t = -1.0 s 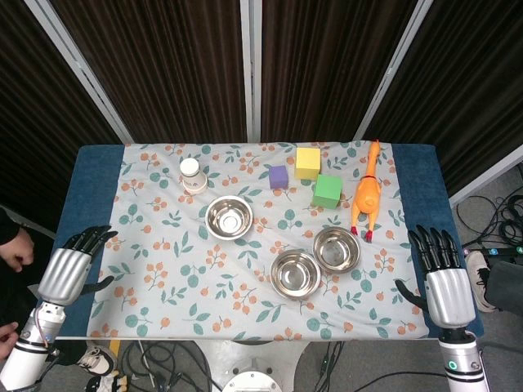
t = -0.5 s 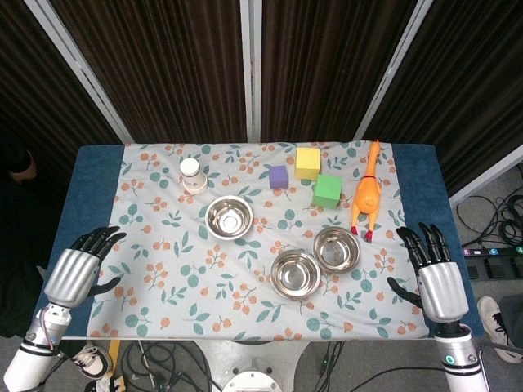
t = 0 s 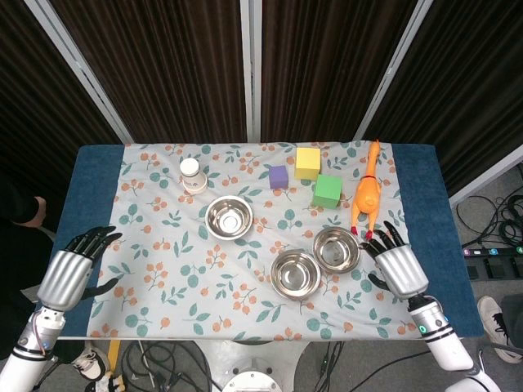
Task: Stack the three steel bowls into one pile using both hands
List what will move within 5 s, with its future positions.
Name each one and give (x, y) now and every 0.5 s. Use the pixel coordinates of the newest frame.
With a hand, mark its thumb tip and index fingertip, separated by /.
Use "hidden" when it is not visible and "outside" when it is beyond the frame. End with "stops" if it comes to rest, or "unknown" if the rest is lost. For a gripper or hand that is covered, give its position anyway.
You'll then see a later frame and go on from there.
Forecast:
steel bowl: (336, 249) (336, 249) (334, 246) (334, 242) (339, 237) (303, 264) (293, 272) stops
left robot hand: (118, 279)/(122, 234) (115, 279)/(119, 234) (115, 279)/(119, 234) (114, 279)/(119, 233) (114, 278)/(118, 233) (110, 280)/(112, 233) (108, 280)/(110, 233) (136, 280)/(153, 242) (169, 266)/(193, 237) (195, 252)/(219, 231) (211, 241)/(228, 227)
right robot hand: (369, 275)/(362, 244) (350, 275)/(338, 247) (340, 269)/(332, 249) (337, 265)/(330, 248) (337, 261)/(331, 243) (307, 290)/(296, 273) (318, 304)/(287, 262) (350, 284)/(336, 227) (373, 272)/(371, 207) (380, 264)/(384, 199) (382, 261)/(388, 197)

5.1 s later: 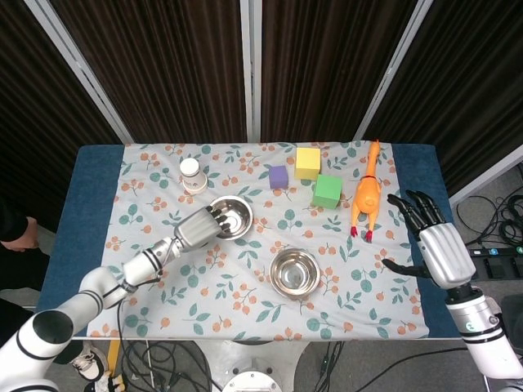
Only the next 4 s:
steel bowl: (229, 217) (229, 217) (228, 221) (230, 224) (236, 229) (263, 261) (288, 272) (295, 269) (296, 269)
left robot hand: (214, 238)/(230, 226) (221, 238)/(232, 227) (225, 242)/(233, 232) (227, 243)/(235, 233) (233, 248)/(243, 235) (260, 282)/(271, 268) (287, 293)/(297, 278) (289, 287)/(301, 272) (282, 282)/(297, 266)
right robot hand: (382, 261)/(388, 197) (387, 257)/(393, 197) (388, 256)/(395, 196) (388, 257)/(394, 197) (388, 257)/(395, 196) (398, 258)/(410, 197) (411, 260)/(426, 198) stops

